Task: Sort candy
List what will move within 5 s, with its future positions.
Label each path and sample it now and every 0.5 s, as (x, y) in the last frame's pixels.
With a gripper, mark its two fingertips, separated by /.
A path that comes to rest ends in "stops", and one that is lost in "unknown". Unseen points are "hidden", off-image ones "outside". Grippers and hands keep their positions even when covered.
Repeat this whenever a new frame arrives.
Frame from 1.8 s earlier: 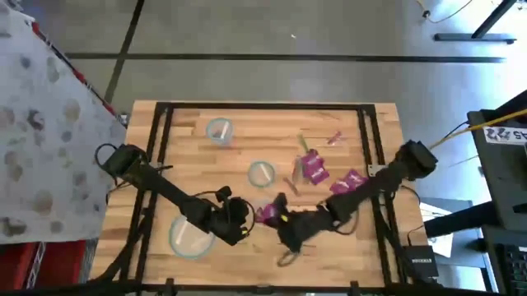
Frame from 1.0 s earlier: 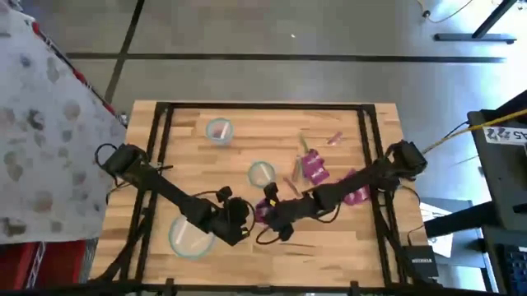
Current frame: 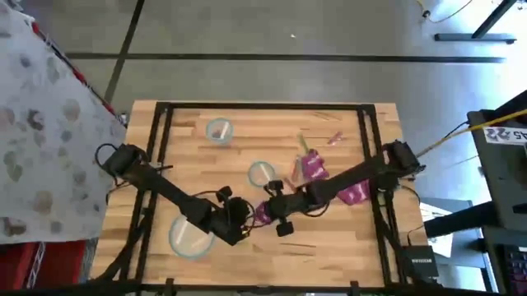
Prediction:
purple candy packet: (316, 173) (316, 173) (316, 173) (316, 173) (316, 173) hidden hidden (269, 212) stops
robot's right gripper: (266, 211)/(266, 210) (263, 211)/(263, 211) (301, 194)/(301, 191) (312, 185)/(316, 176) (313, 178)/(313, 178) (297, 193)/(297, 193) (269, 214)/(269, 214) (265, 222)/(265, 222) (262, 220)/(262, 220) (261, 221)/(260, 214) (266, 211)/(266, 210)

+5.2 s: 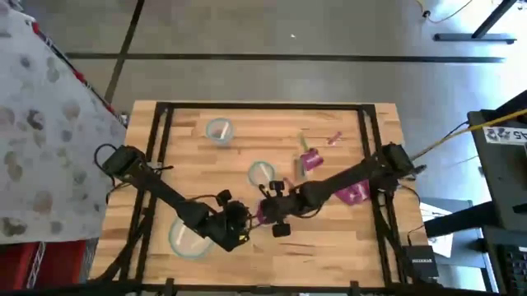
purple candy packet: (311, 160) (311, 160) (311, 160) (311, 160) hidden hidden (304, 169) (276, 210) (270, 212) (264, 214) (263, 214)
robot's right gripper: (267, 211)/(267, 210) (263, 210)/(263, 210) (299, 196)/(299, 192) (326, 171)/(327, 161) (320, 164)/(321, 155) (320, 162)/(320, 162) (315, 165)/(315, 165) (282, 216)/(282, 216) (276, 211)/(276, 211) (277, 214)/(277, 206) (262, 219)/(262, 216)

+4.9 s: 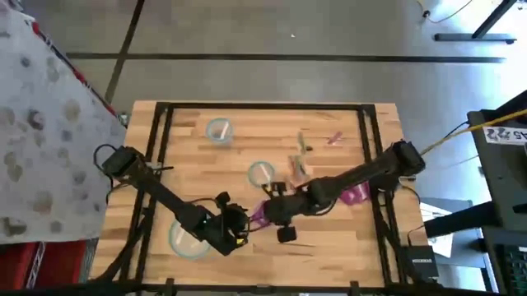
purple candy packet: (345, 192) (345, 192) (345, 192) (345, 192) (345, 192) hidden hidden (271, 211) stops
robot's right gripper: (269, 218)/(268, 213) (263, 218)/(263, 218) (268, 213)/(268, 210) (321, 188)/(323, 176) (334, 193)/(339, 181) (337, 188)/(338, 186) (310, 185)/(310, 185) (271, 213)/(271, 213) (266, 217)/(266, 216) (266, 219)/(263, 209) (270, 211)/(270, 210)

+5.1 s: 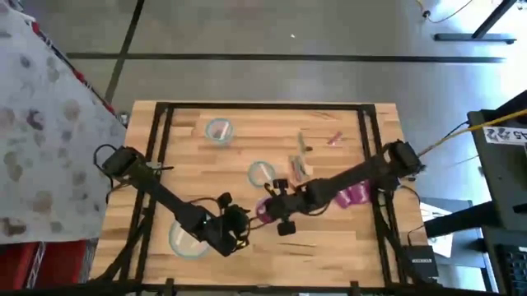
purple candy packet: (343, 196) (343, 196) hidden (343, 196) (343, 196) hidden hidden hidden (270, 212) stops
robot's right gripper: (270, 210)/(270, 209) (267, 212)/(267, 211) (288, 217)/(287, 210) (332, 211)/(334, 203) (343, 209)/(345, 199) (341, 201)/(341, 201) (306, 202)/(306, 202) (274, 202)/(274, 202) (276, 223)/(276, 222) (270, 218)/(269, 211) (270, 214)/(270, 213)

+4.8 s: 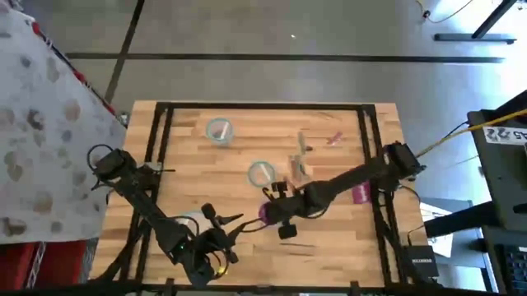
purple candy packet: (361, 192) (361, 192) (361, 192) hidden hidden hidden hidden (287, 230) (287, 228) (289, 225) (290, 221)
robot's left gripper: (244, 215)/(247, 221) (245, 214)/(248, 220) (245, 218)/(248, 225) (248, 216)/(251, 222) (253, 218)/(255, 224) stops
robot's right gripper: (271, 213)/(271, 213) (268, 213)/(268, 212) (309, 207)/(308, 199) (343, 196)/(348, 189) (348, 201)/(356, 192) (343, 212)/(344, 211) (306, 224)/(306, 221) (295, 249)/(290, 237) (290, 236)/(288, 230) (291, 233)/(291, 233) (292, 225)/(292, 225)

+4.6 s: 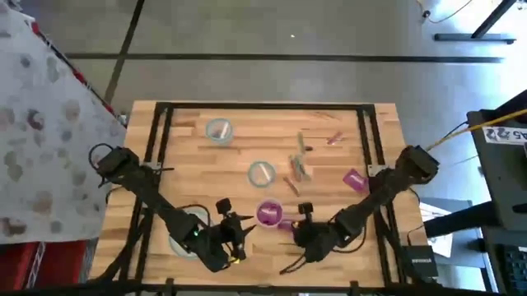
purple candy packet: (289, 224) (290, 220) (292, 215) (293, 210) (284, 210) (276, 210) (267, 210) stops
robot's right gripper: (293, 231)/(293, 230) (290, 221)/(290, 221) (288, 216)/(288, 215) (294, 224)/(294, 212) (294, 216)/(294, 215) (292, 202)/(292, 202) (268, 216)/(268, 216) (271, 220)/(271, 219) (272, 214)/(271, 209) stops

